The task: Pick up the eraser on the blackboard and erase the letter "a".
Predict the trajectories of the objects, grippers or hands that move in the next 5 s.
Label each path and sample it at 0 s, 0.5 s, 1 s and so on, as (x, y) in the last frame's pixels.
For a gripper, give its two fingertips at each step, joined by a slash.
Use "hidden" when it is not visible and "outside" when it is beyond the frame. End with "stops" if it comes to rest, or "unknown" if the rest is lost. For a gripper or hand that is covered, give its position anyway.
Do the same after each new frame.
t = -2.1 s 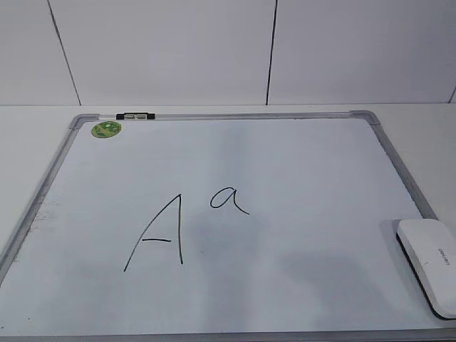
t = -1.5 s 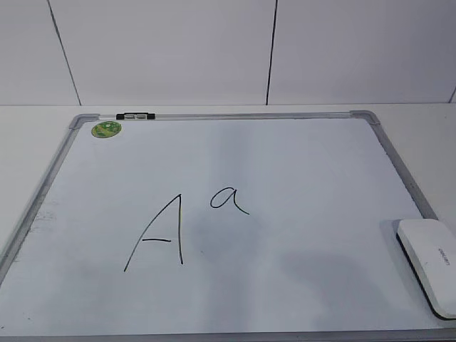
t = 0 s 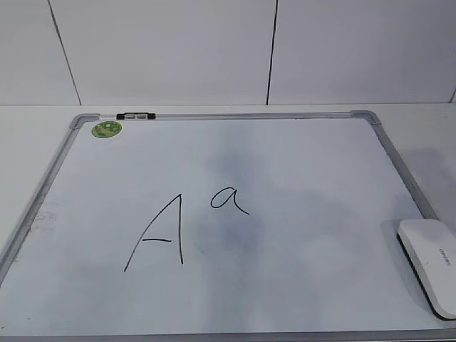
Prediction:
white whiteboard eraser: (438, 267) (438, 267) (438, 267) (438, 267) (438, 267) (438, 267) (438, 267) (438, 267) (438, 266) (438, 257) (439, 247)
robot's right gripper: outside outside (454, 251)/outside (429, 263)/outside (424, 256)/outside (418, 265)/outside (414, 264)/outside (409, 271)/outside (414, 270)/outside (415, 270)/(455, 265) (414, 257)/(455, 253)

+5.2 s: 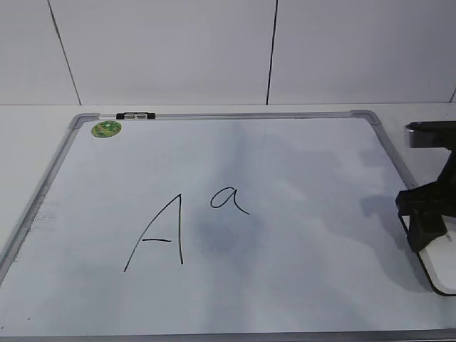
white whiteboard eraser: (439, 244) (415, 232) (394, 222) (380, 241) (380, 242) (374, 228) (369, 215) (363, 208) (358, 209) (355, 210) (354, 211)
robot's left gripper: outside outside outside outside outside outside outside/(1, 148) (24, 153)/(41, 153) (20, 177)/(36, 176) (27, 195)/(43, 195) (35, 201)/(51, 200)
robot's right gripper: (418, 248)/outside (403, 221)/(446, 213) (365, 223)/(406, 209) (351, 241)/(390, 223) (351, 241)/(390, 222) (351, 241)/(389, 221) (348, 226)/(386, 206) (331, 205)/(369, 187) (330, 205)/(367, 187) (327, 211)/(364, 193) (327, 211)/(363, 193)

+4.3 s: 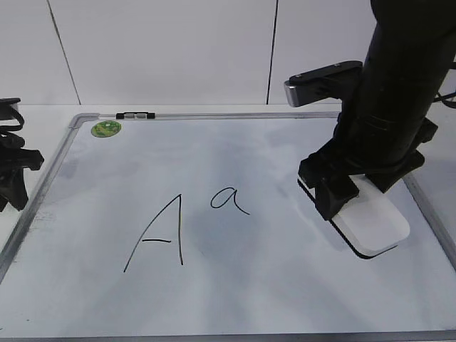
white whiteboard eraser: (355, 209) (354, 210) (351, 212) (340, 217) (317, 213) (289, 204) (268, 201) (257, 208) (250, 212) (243, 215) (243, 215)
robot's left gripper: (24, 192)/(40, 192) (31, 195)/(47, 194) (38, 201)/(49, 200) (44, 201)/(45, 201) stops
robot's right gripper: (327, 210)/(364, 192) (327, 211)/(364, 193) (327, 212)/(363, 194) (324, 217)/(360, 200) (283, 199)/(315, 184) (260, 192)/(290, 179) (250, 199)/(279, 186) (240, 205)/(269, 191) (220, 217)/(249, 200) (225, 214)/(254, 197) (228, 212)/(257, 196)

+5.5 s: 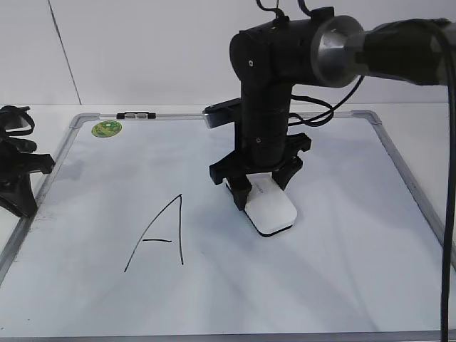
white whiteboard eraser: (262, 202) (281, 164) (320, 133) (378, 136) (421, 162) (427, 192) (421, 216) (415, 222) (410, 210) (404, 196) (402, 192)
robot's right gripper: (248, 200)/(278, 187) (261, 164)/(292, 153) (291, 109)/(329, 98) (350, 126)/(393, 115) (388, 153)/(432, 147) (410, 182)/(453, 178) (397, 215)/(437, 211) (396, 225)/(436, 223) (379, 186)/(415, 184) (383, 190)/(420, 190) (383, 190)/(419, 190)

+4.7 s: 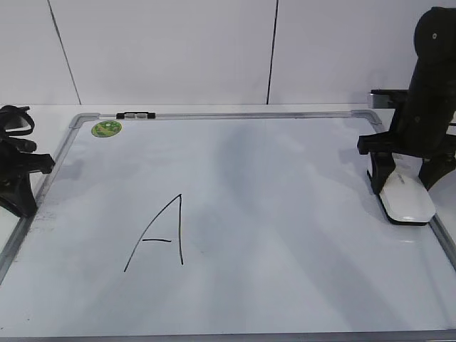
robot's left gripper: (46, 200)/(48, 200) (46, 200)/(48, 200) (45, 201)/(49, 200) (25, 181)/(51, 179) (4, 146)/(34, 145) outside outside outside stops
robot's right gripper: (383, 190)/(420, 190) (383, 191)/(419, 190) (376, 192)/(421, 191) (374, 189)/(419, 188) (378, 153)/(424, 153) (421, 73)/outside outside outside outside stops

